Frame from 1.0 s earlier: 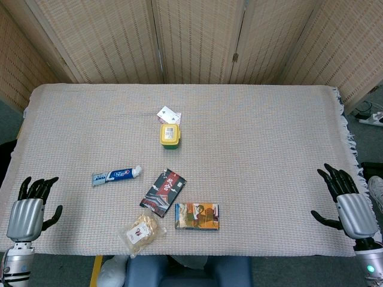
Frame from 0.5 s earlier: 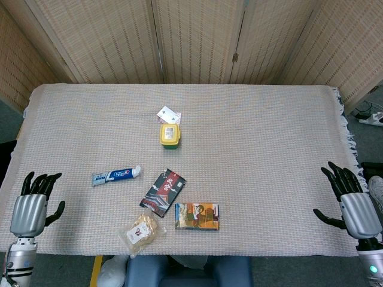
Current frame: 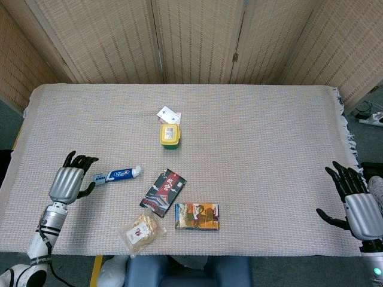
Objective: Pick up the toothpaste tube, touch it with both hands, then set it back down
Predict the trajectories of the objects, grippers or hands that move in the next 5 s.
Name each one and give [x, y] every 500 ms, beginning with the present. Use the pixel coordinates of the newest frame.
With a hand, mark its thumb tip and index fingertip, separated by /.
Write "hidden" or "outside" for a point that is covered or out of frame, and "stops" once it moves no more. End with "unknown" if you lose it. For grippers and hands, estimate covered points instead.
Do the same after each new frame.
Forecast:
blue toothpaste tube: [116, 176] [116, 176] [113, 173] [112, 173] [114, 172] [127, 176] [154, 187] [169, 191] [171, 190] [171, 188] [168, 185]
left robot hand: [94, 182]/[98, 159] [115, 182]/[120, 160] [112, 178]/[115, 157] [112, 177]/[114, 164] [113, 177]/[113, 166] [126, 180]/[125, 171] [150, 192]/[151, 181] [165, 196]/[167, 185] [168, 195]/[170, 185] [167, 193]/[169, 183] [164, 191]/[165, 180]
right robot hand: [317, 210]/[325, 167] [317, 208]/[326, 166] [317, 208]/[326, 166] [317, 208]/[326, 166] [315, 208]/[324, 166] [295, 209]/[295, 170] [250, 209]/[235, 179] [219, 212]/[199, 187] [210, 211]/[190, 188] [213, 208]/[195, 184] [212, 209]/[194, 173]

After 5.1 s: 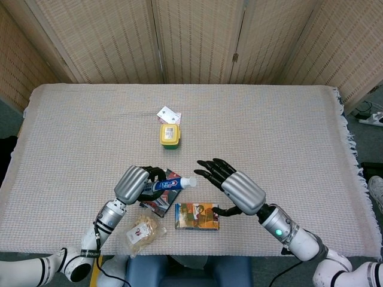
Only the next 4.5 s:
blue toothpaste tube: [167, 185] [172, 187] [170, 185] [167, 184] [166, 182] [160, 179] [145, 174] [132, 172] stops
left robot hand: [163, 190]/[164, 180] [171, 192]/[172, 181] [171, 190]/[172, 179] [170, 189]/[171, 178] [168, 187]/[169, 176] [161, 184]/[161, 173] [144, 179]/[145, 169] [127, 174]/[128, 159] [104, 174]/[106, 152] [76, 176]/[76, 154]
right robot hand: [212, 209]/[194, 171] [191, 212]/[177, 167] [180, 213]/[166, 166] [175, 213]/[161, 165] [178, 212]/[164, 163] [191, 205]/[180, 155] [210, 202]/[202, 154] [238, 201]/[232, 156] [275, 200]/[274, 156] [305, 200]/[309, 158]

